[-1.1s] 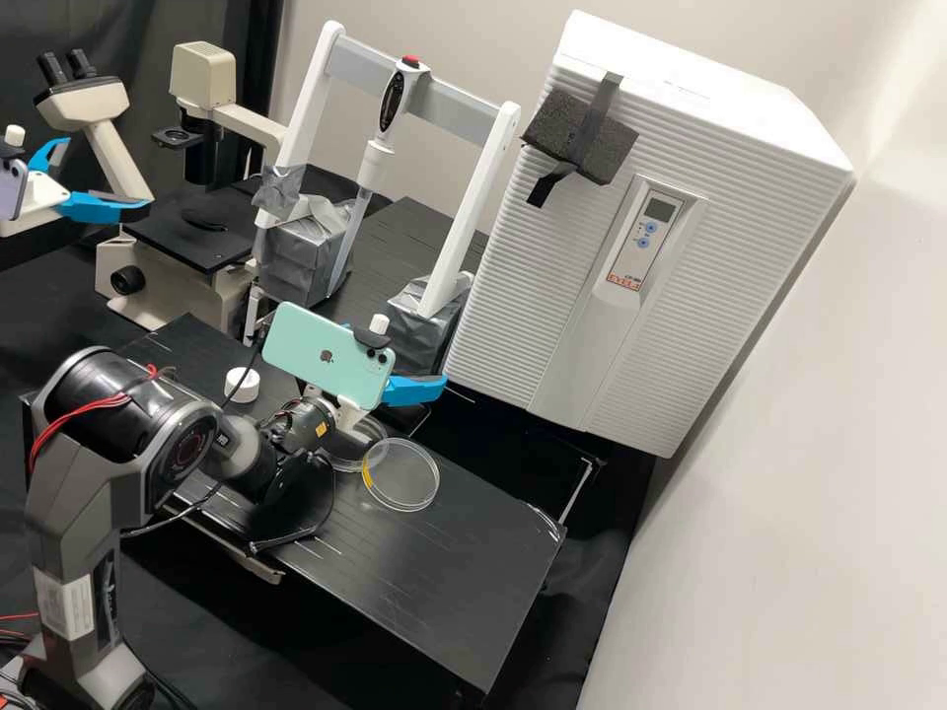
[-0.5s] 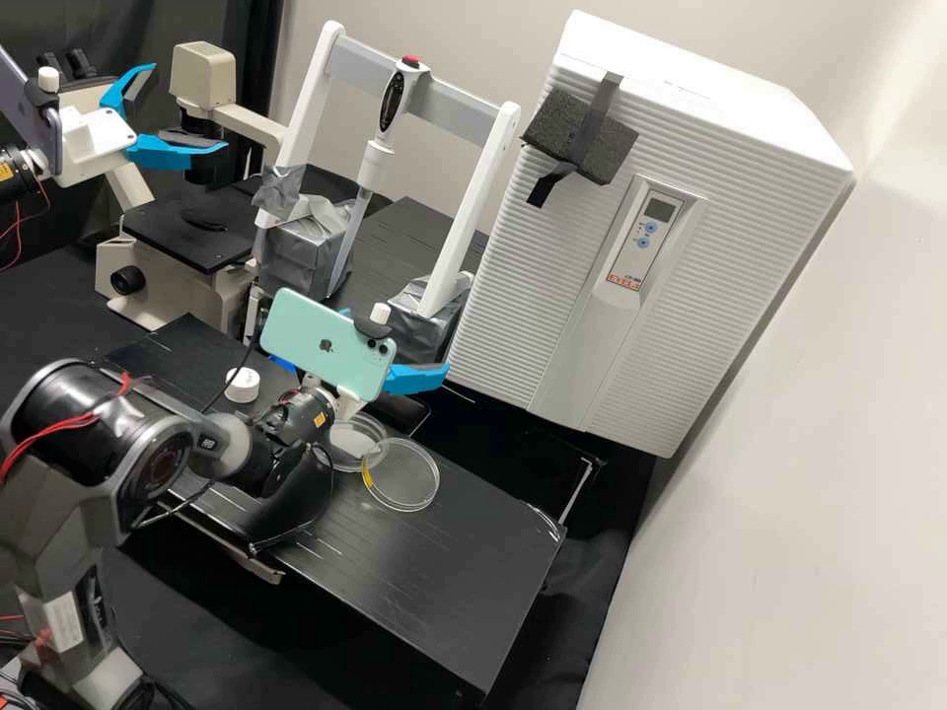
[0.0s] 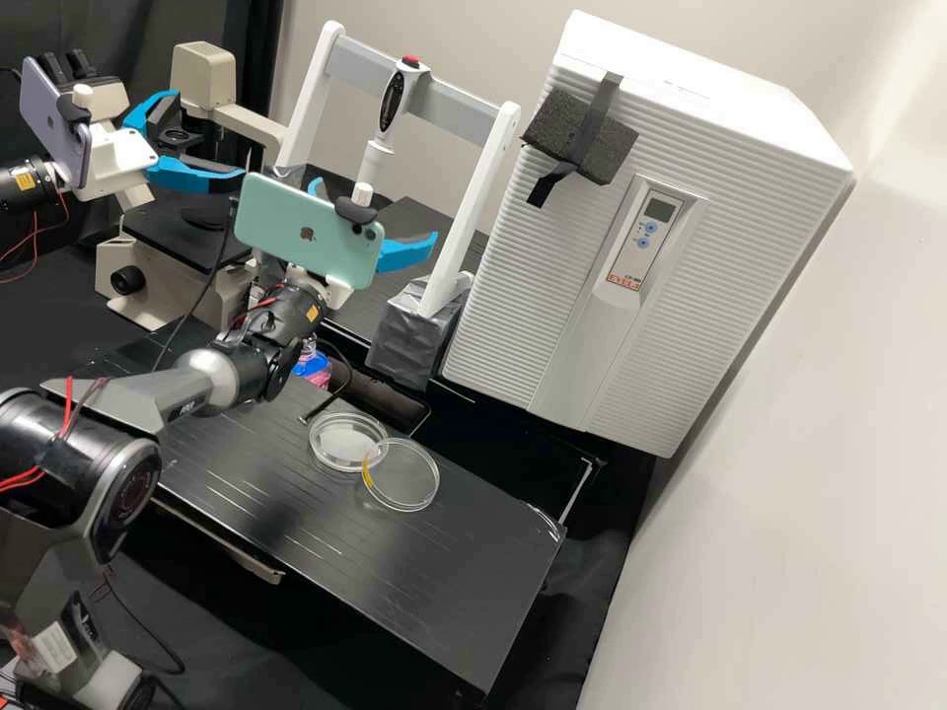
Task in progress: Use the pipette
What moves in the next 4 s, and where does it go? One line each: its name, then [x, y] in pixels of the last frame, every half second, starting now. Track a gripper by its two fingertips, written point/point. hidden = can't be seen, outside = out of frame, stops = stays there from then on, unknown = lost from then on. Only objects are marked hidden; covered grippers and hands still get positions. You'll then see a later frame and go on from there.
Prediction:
white pipette with red button: [376, 160] [376, 160] [376, 160] [376, 160] [376, 160] [376, 160] [376, 160] [377, 149] [373, 126]
robot's left gripper: [224, 176]/[158, 99] [225, 185]/[168, 116] [221, 190]/[165, 123] [220, 190]/[164, 124] [218, 191]/[162, 126] [212, 200]/[155, 133] [208, 194]/[152, 133] stops
robot's right gripper: [435, 237]/[328, 185] [419, 170]/[367, 145] [411, 164]/[384, 151] [413, 164]/[386, 151] [414, 165]/[387, 152] [405, 162]/[378, 149] [403, 162]/[376, 150] [397, 158]/[370, 144] [405, 123]/[376, 108]

